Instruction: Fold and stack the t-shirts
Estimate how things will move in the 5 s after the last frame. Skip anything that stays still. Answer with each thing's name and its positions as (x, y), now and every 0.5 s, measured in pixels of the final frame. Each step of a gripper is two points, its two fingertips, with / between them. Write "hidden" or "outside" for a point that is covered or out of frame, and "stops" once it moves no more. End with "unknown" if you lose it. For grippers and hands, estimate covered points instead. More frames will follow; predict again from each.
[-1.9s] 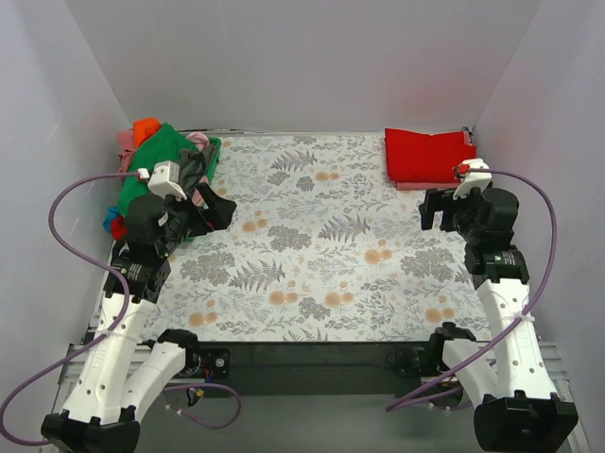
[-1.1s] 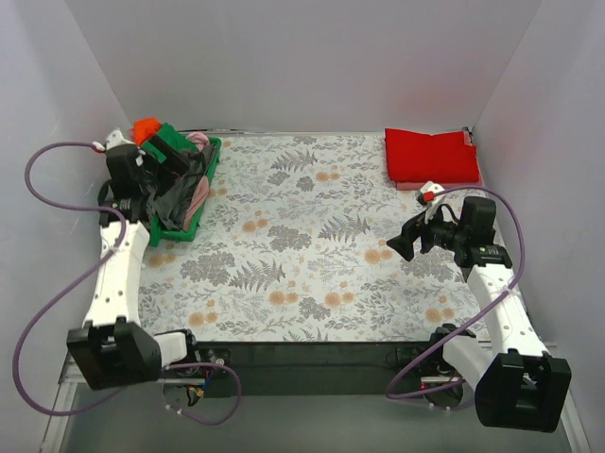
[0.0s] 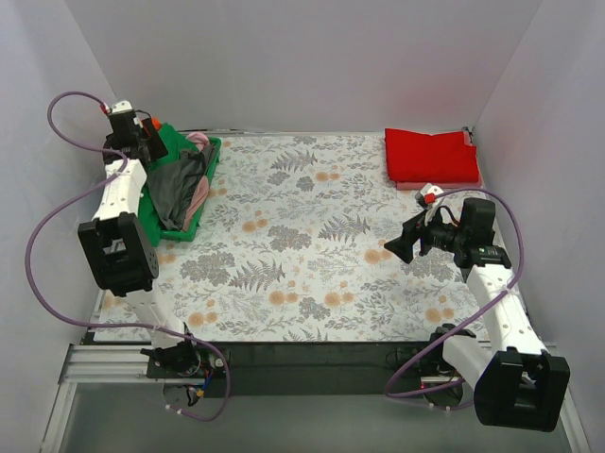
green t-shirt: (154, 173) (154, 173) (152, 157) (149, 142) (147, 131) (142, 100) (142, 70) (210, 77) (248, 168) (288, 231) (313, 255)
robot's left gripper: (138, 159)/(158, 150) (148, 156)/(150, 155) (139, 138)/(140, 137) (109, 94)/(111, 92) (100, 68)/(101, 66) (81, 22)/(82, 20) outside outside (253, 84)/(254, 83) (303, 193)/(304, 193) (292, 232)/(299, 231)

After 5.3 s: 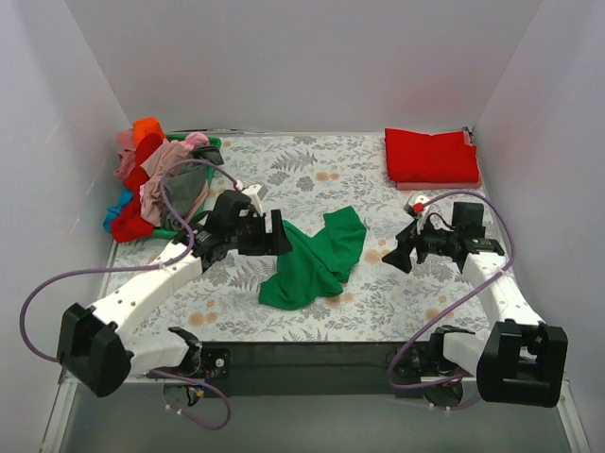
green t-shirt: (314, 260) (314, 260) (314, 260) (314, 260) (314, 260) (314, 260) (314, 260) (314, 260) (314, 259) (313, 251) (300, 214)
robot's left gripper: (268, 248)/(292, 247) (260, 279)/(283, 275) (267, 288)/(287, 283) (272, 295)/(289, 291) (271, 291)/(287, 289) (256, 296)/(272, 290) (252, 303)/(268, 296) (255, 299)/(269, 293) (262, 292)/(264, 291) (266, 262)/(268, 261) (262, 153)/(265, 153)
robot's right gripper: (381, 257)/(394, 237) (368, 231)/(380, 215) (360, 223)/(372, 214) (353, 230)/(363, 224) (353, 230)/(362, 224) (352, 229)/(361, 223) (352, 229)/(361, 223) (352, 228)/(361, 223) (353, 226)/(359, 222) (354, 216)/(354, 216) (362, 119)/(362, 119)

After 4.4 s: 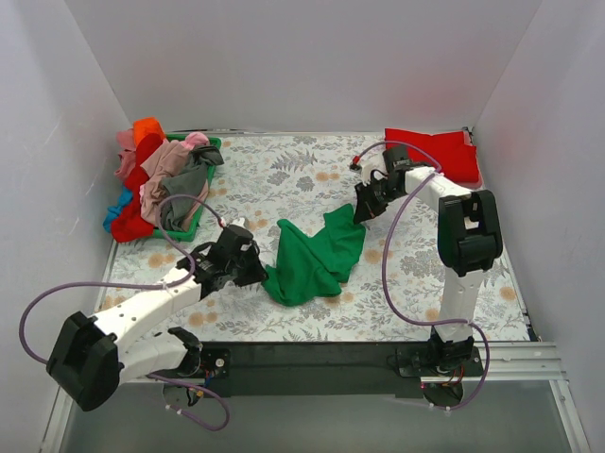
green t-shirt: (315, 257) (302, 220) (289, 184) (309, 254) (308, 258) (307, 264) (308, 262) (314, 260) (317, 258) (317, 255) (334, 203)
robot's left gripper: (265, 275)/(267, 275) (264, 179)/(266, 179) (252, 160)/(254, 161) (296, 298)/(297, 299) (315, 293)/(316, 293) (346, 261)/(348, 261) (349, 228)/(365, 232) (297, 265)/(310, 280) (298, 278)/(306, 295) (296, 278)/(297, 280) (306, 205)/(308, 207)
robot's right gripper: (353, 221)/(353, 221) (359, 135)/(359, 135) (371, 140)/(371, 140) (382, 216)/(382, 216) (376, 229)/(386, 212) (368, 274)/(369, 249) (367, 278)/(367, 253) (363, 267)/(366, 249) (360, 263)/(366, 248) (355, 257)/(355, 257) (363, 151)/(363, 151)

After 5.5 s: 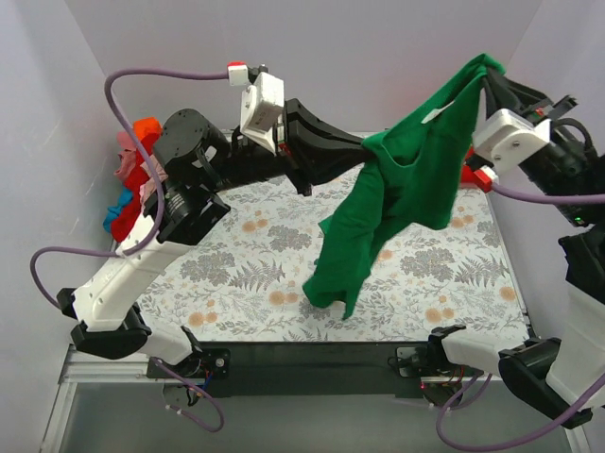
green t-shirt: (402, 184) (378, 212) (329, 275) (328, 277) (328, 277) (328, 277) (328, 277) (327, 276) (316, 272) (295, 265) (295, 265)
robot's left gripper: (378, 145)/(379, 149) (291, 180)/(293, 182) (222, 272)/(242, 259) (239, 253)/(265, 245) (257, 246)/(276, 243) (255, 250)/(278, 248) (250, 249)/(273, 248) (268, 252)/(273, 252) (240, 240)/(242, 240) (205, 241)/(225, 231) (216, 224)/(237, 216)
robot's right gripper: (480, 66)/(480, 66) (387, 71)/(387, 71) (290, 182)/(295, 156) (333, 208)/(340, 179) (372, 253)/(383, 231) (380, 254)/(392, 232) stops

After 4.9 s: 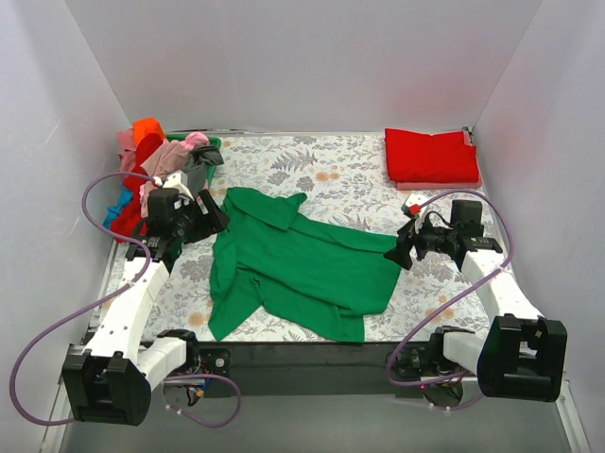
robot's left gripper: (207, 226)/(228, 217) (246, 223)/(266, 218) (275, 232)/(290, 246) (272, 221)/(285, 236) (280, 219)/(287, 226) (281, 220)/(283, 222) (282, 216)/(284, 218) stops
robot's right gripper: (384, 253)/(397, 232) (376, 261)/(387, 241) (378, 261)/(390, 241) (379, 261)/(390, 241) (379, 261)/(390, 241) (381, 261)/(393, 242) (395, 254)/(405, 240) (399, 245)/(401, 242) (394, 236)/(399, 230) (395, 252)/(399, 246) (398, 248)/(398, 248)

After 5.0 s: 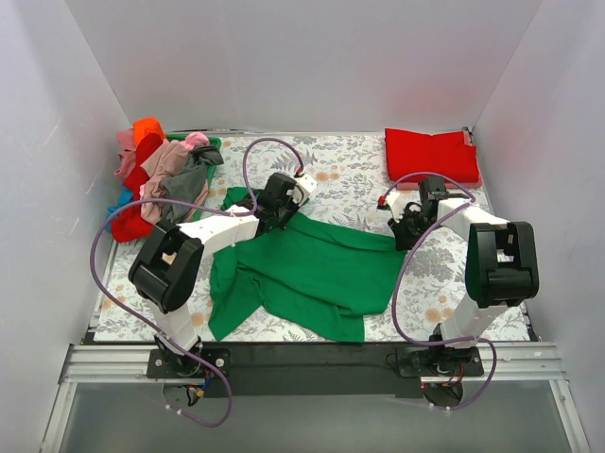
green t-shirt: (297, 265) (301, 265) (319, 252) (288, 194) (304, 211) (308, 235) (307, 247) (310, 228) (288, 219) (302, 263) (314, 267)
robot's left gripper: (281, 212)/(282, 214) (278, 198)/(280, 199) (260, 165)/(263, 166) (187, 72)/(191, 74) (95, 71)/(99, 74) (115, 69)/(119, 72) (243, 129)/(246, 130) (219, 130)/(222, 131) (88, 135)/(91, 137) (187, 106)/(191, 108) (245, 179)/(246, 179)
robot's right gripper: (398, 248)/(398, 248) (402, 231)/(402, 231) (419, 191)/(419, 191) (490, 114)/(490, 114) (558, 109)/(558, 109) (531, 111)/(531, 111) (450, 168)/(450, 168) (452, 170)/(452, 170) (544, 147)/(544, 147) (477, 147)/(477, 147) (409, 202)/(409, 202)

